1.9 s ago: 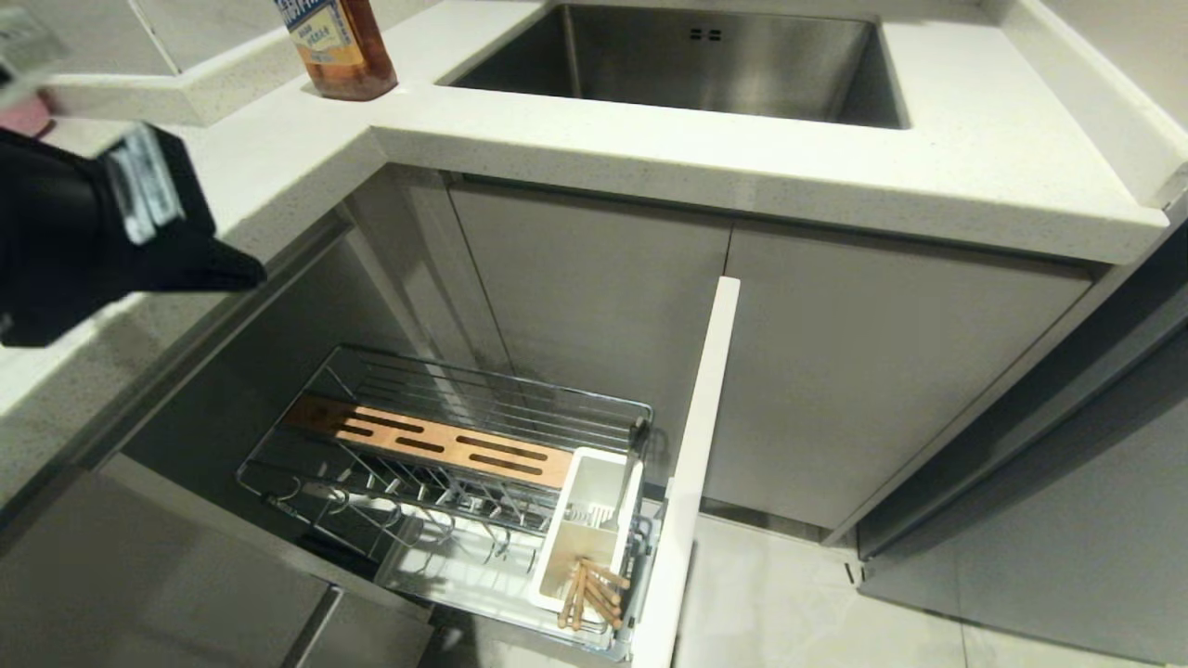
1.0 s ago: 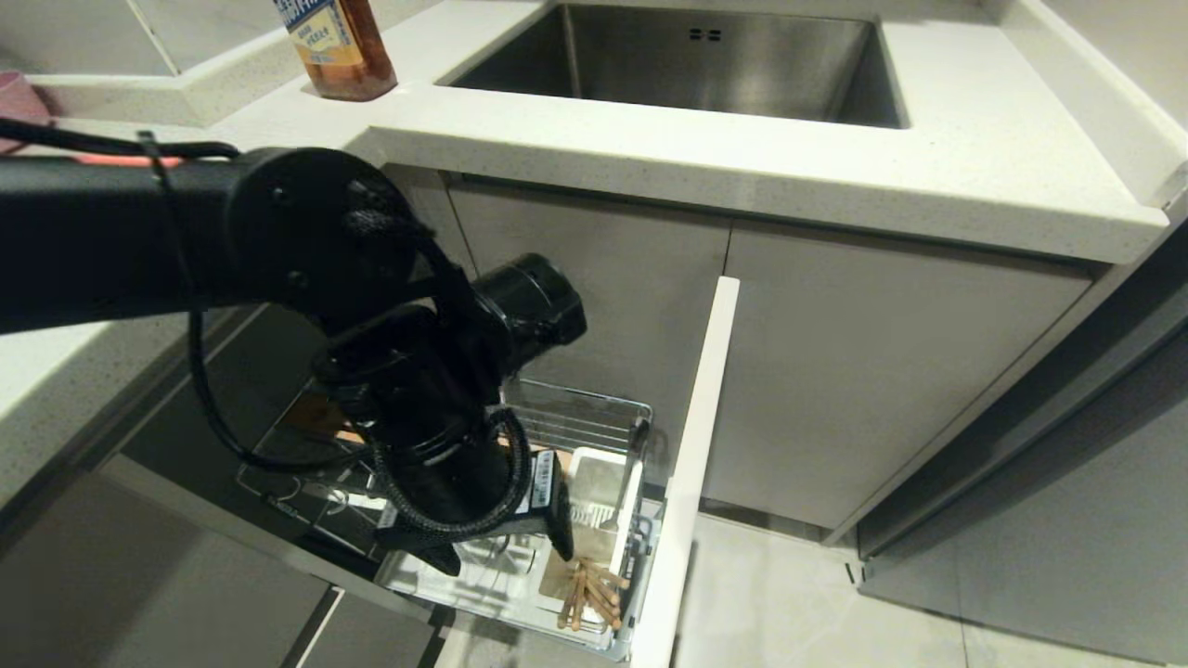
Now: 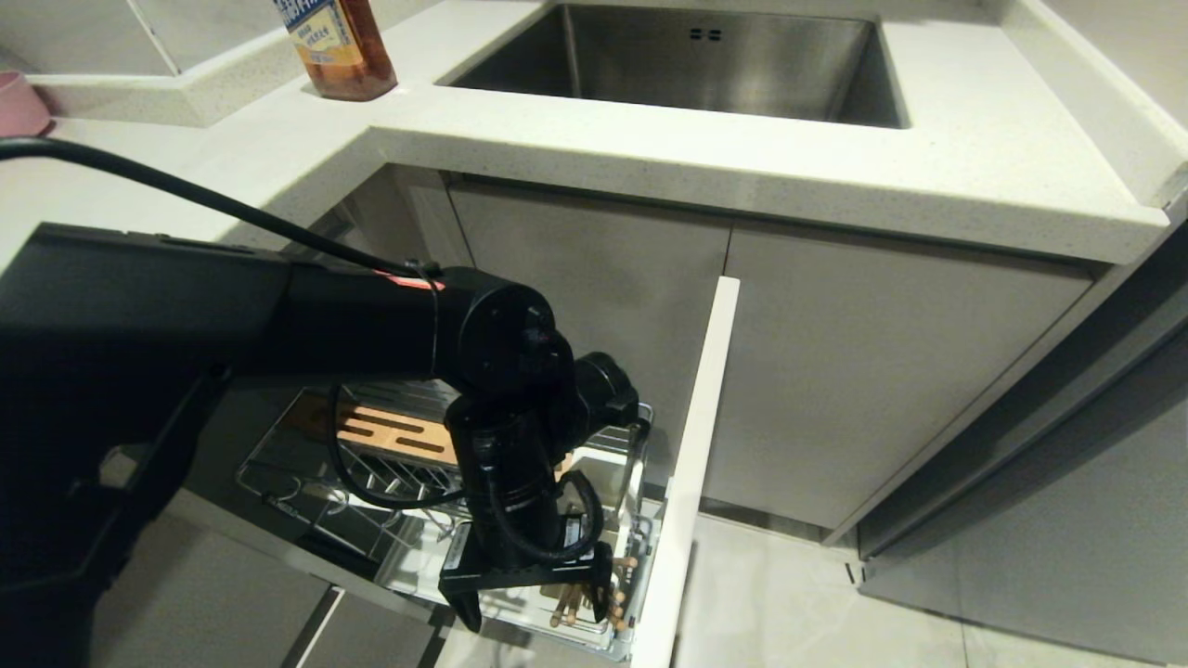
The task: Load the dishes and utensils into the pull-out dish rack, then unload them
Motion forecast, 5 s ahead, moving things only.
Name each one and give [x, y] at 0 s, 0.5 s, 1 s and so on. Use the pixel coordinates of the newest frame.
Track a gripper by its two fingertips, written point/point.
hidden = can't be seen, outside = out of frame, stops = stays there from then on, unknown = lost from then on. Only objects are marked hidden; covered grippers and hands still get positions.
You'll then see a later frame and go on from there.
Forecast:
wooden chopsticks: [575, 586] [575, 586] [575, 586] [566, 586] [551, 586] [556, 581] [546, 562] [523, 550] [450, 521] [327, 371] [208, 221]
robot's left gripper: [482, 630]/[601, 626] [466, 638]/[586, 642] [481, 647]/[600, 644] [491, 649]/[592, 646] [538, 645]/[547, 645] [548, 643]/[557, 642] [539, 636]/[550, 635] [521, 630]/[532, 628] [463, 631]/[477, 628] [378, 461]/[391, 455] [150, 232]/[163, 224]

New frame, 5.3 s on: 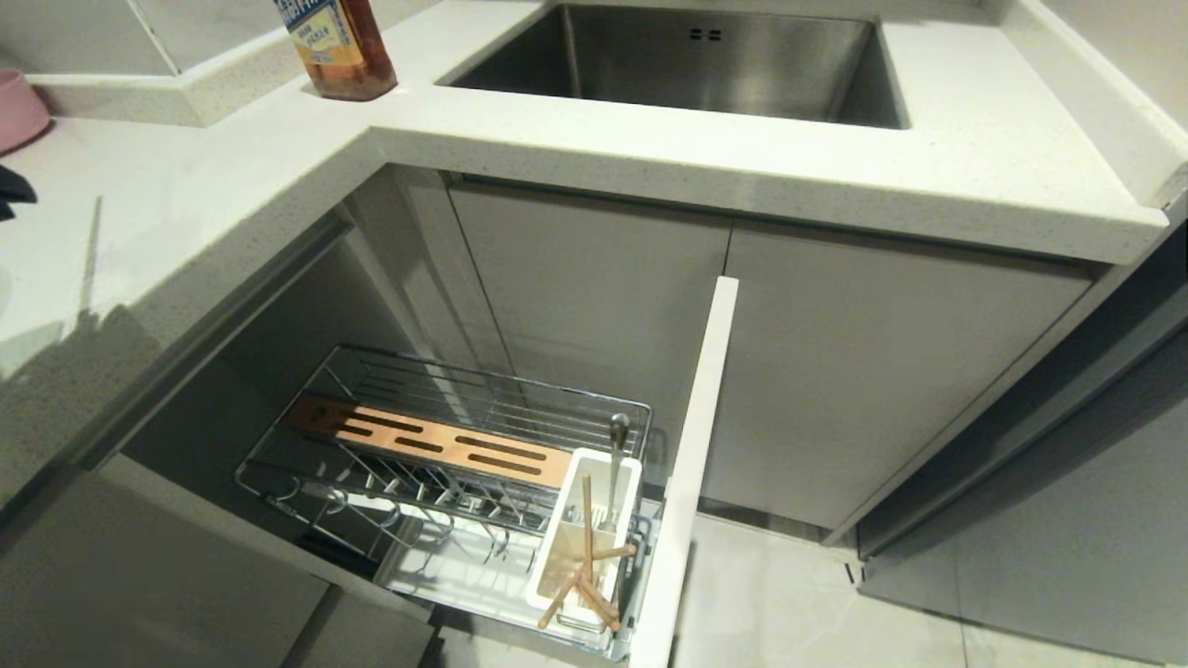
robot's left gripper: [4, 198]/[19, 191] outside outside outside outside outside outside outside outside/[14, 253] outside outside

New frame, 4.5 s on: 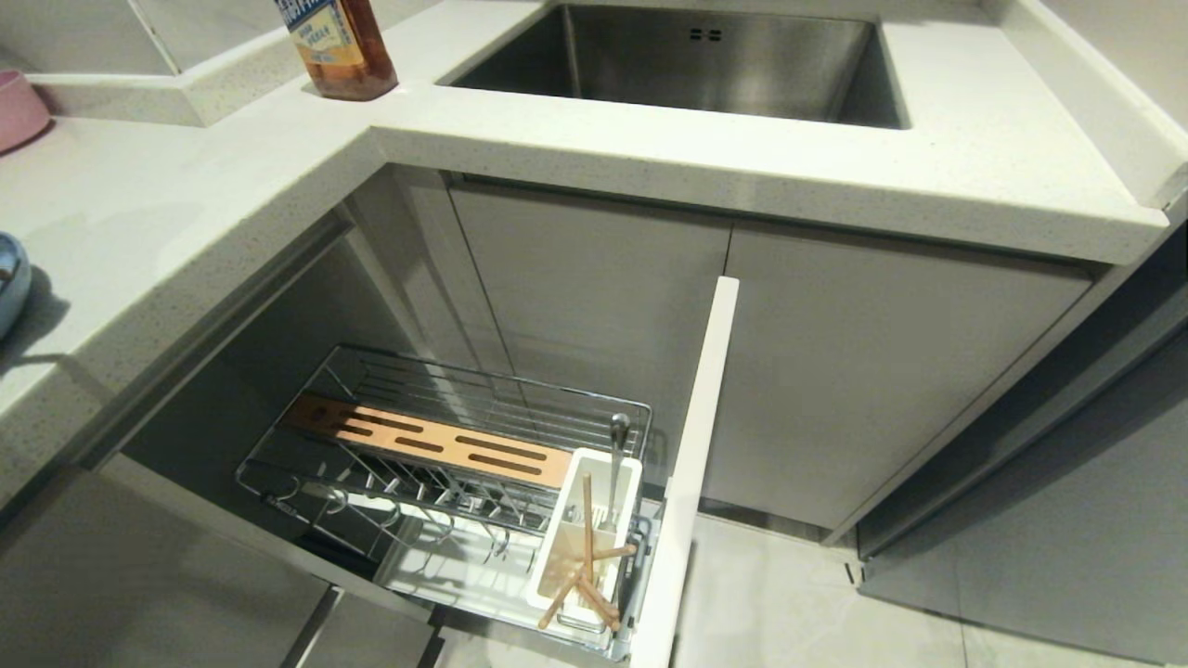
pull-out wire rack drawer: [494, 497] [494, 497] [494, 497] [494, 497] [494, 497] [494, 497] [494, 497] [482, 494] [452, 483] [408, 456] [365, 437]
robot's left gripper: outside outside outside [75, 148]/[77, 146] [335, 279]/[337, 277] [570, 425]/[572, 423] [711, 562]/[714, 562] [722, 601]/[725, 601] [607, 541]/[610, 541] [440, 489]/[442, 490] [295, 426]/[297, 426]

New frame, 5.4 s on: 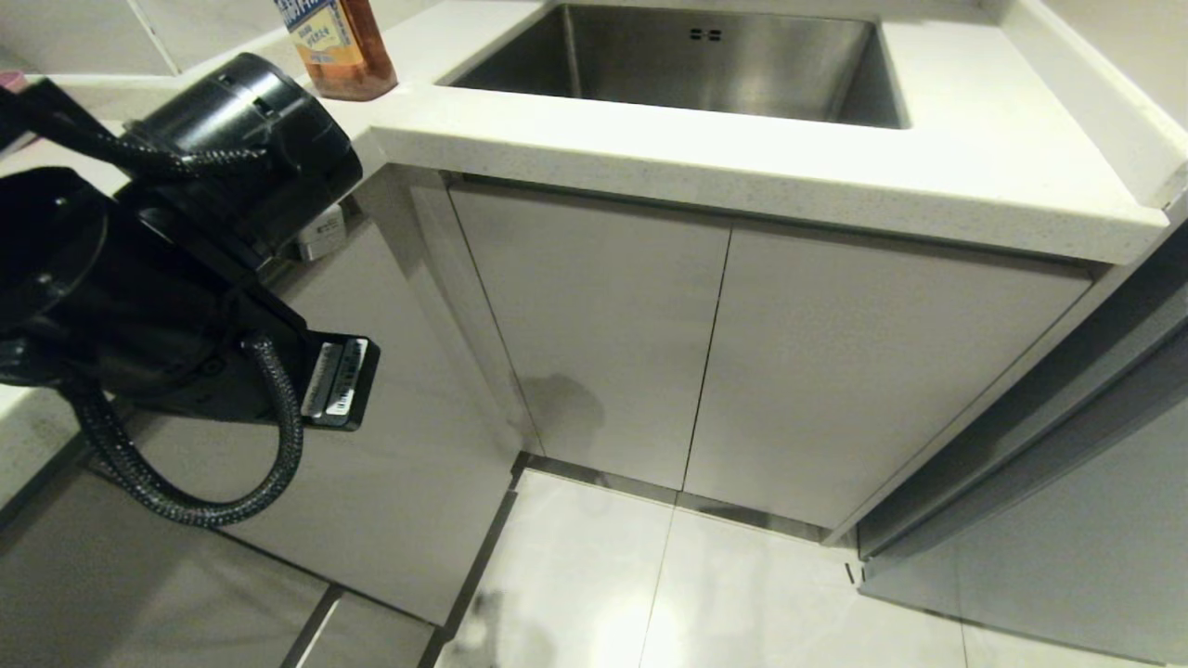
wooden chopsticks: hidden hidden hidden hidden hidden hidden hidden [31, 319] [92, 306] [152, 322] [163, 325]
pull-out wire rack drawer: [330, 421] [325, 418] [325, 417] [325, 417] [325, 417] [325, 417] [334, 422] [359, 442] [385, 467] [407, 485] [412, 490]
blue plate: hidden hidden hidden [7, 288] [7, 288] [7, 288] [14, 300] [37, 329] [78, 352] [125, 362] [135, 364]
robot's left gripper: [333, 411]/[335, 411] [304, 320]/[306, 320] outside outside outside outside stops

